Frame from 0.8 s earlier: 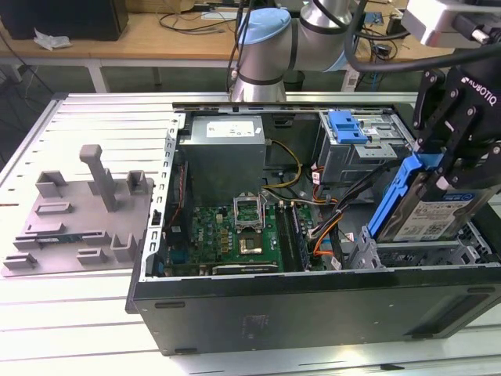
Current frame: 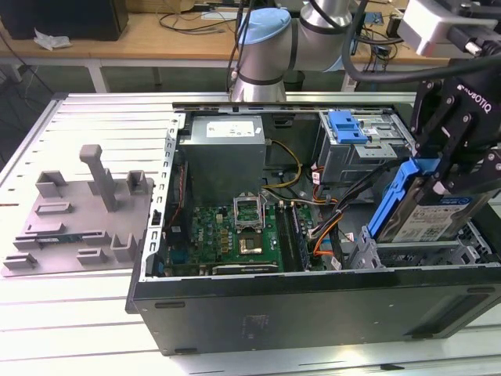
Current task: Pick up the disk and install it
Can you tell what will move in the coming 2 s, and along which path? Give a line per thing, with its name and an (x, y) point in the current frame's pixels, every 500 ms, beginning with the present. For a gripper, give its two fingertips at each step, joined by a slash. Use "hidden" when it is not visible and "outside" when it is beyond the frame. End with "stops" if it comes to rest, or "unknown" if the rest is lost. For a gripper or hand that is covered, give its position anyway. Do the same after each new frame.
hard disk in blue caddy: (430, 208) (427, 211) (424, 215) (421, 218) (419, 221)
gripper: (413, 181)/(424, 200) (411, 183)/(423, 203) (410, 187)/(420, 206) (408, 190)/(418, 209) (406, 193)/(417, 212)

